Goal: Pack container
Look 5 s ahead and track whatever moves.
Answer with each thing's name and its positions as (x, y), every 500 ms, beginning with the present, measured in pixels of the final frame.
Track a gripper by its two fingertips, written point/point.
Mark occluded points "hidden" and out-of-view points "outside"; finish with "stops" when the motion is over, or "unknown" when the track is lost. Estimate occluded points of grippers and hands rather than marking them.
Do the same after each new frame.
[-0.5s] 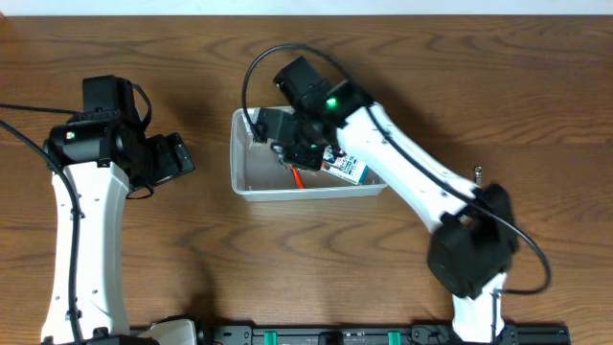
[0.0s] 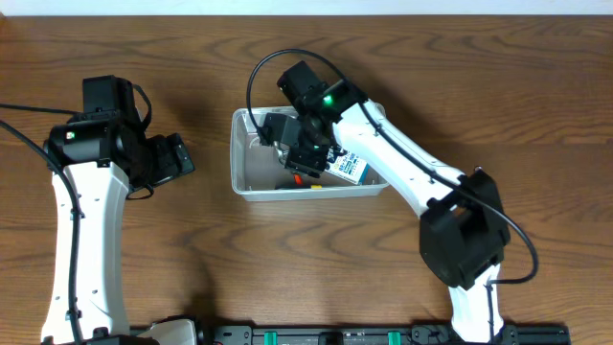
small silver wrench: (476, 203) (476, 203) (476, 203) (476, 203) (476, 203) (475, 203) (474, 204) (428, 145) (354, 139) (321, 169) (316, 182)
black and yellow screwdriver: (306, 187) (315, 183) (323, 180) (328, 177) stops
robot's left gripper: (133, 183)/(183, 163) (133, 183)/(183, 163) (133, 183)/(183, 163) (134, 184)/(183, 164) (134, 185)/(183, 164) (134, 185)/(184, 165) (134, 185)/(184, 165) (135, 185)/(184, 165) (135, 185)/(184, 165) (134, 184)/(184, 165) (159, 124)/(215, 122)
robot's right gripper: (296, 172)/(304, 146) (452, 101)/(500, 87) (487, 162)/(538, 169) (466, 181)/(511, 187) (462, 189)/(500, 194) (474, 190)/(489, 192) (479, 191)/(481, 191) (440, 100)/(442, 99) (316, 144)/(316, 142) (313, 171)/(320, 147) (373, 61)/(416, 38)

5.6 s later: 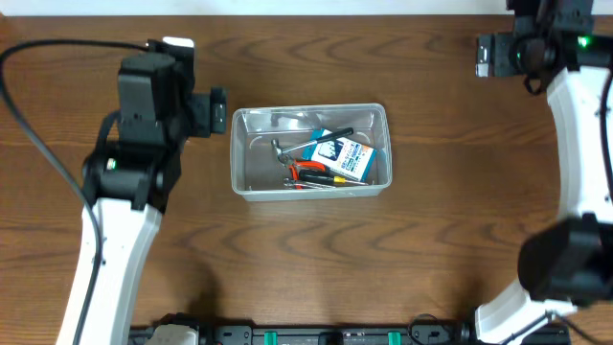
robot's left gripper: (155, 83)/(214, 90) (146, 161)/(208, 166) (159, 191)/(214, 199) (160, 196)/(215, 205) (160, 196)/(215, 205) (160, 196)/(215, 205) (160, 196)/(215, 205) (160, 196)/(215, 205) (161, 200)/(215, 209) (154, 201)/(207, 197) (159, 198)/(208, 191)
robot's right gripper: (478, 53)/(532, 49) (466, 127)/(529, 117) (449, 182)/(503, 176) (452, 193)/(505, 188) (457, 214)/(512, 210) (452, 187)/(509, 184) (440, 193)/(492, 189) stops

